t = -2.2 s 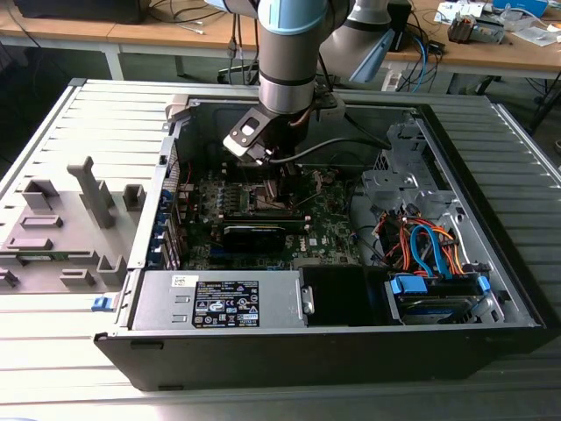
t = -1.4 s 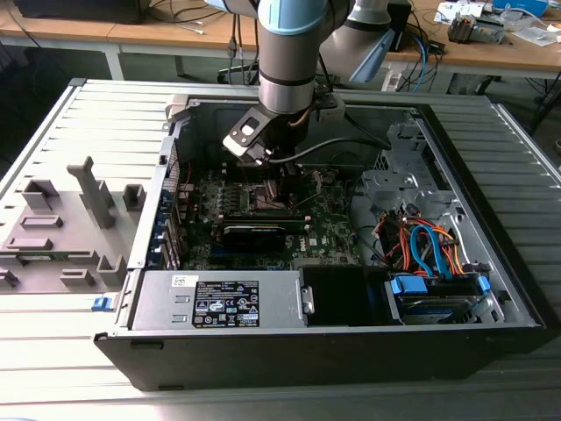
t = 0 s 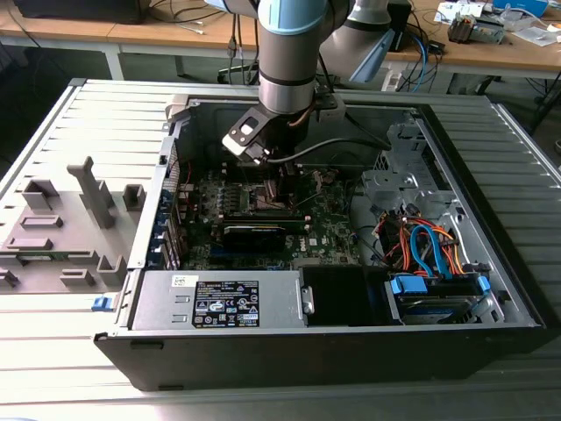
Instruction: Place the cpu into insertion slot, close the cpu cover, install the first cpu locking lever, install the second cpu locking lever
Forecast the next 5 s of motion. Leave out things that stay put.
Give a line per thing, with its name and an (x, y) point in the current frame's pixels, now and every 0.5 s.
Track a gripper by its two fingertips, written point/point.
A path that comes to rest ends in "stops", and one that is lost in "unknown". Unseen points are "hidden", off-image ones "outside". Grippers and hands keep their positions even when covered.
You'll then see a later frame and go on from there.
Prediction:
gripper: (281, 200)/(276, 182) (281, 200)/(276, 182) (281, 200)/(276, 182) (280, 200)/(277, 182) (279, 200)/(277, 183) (278, 202)/(276, 184) (273, 203)/(272, 186) (270, 206)/(269, 189) stops

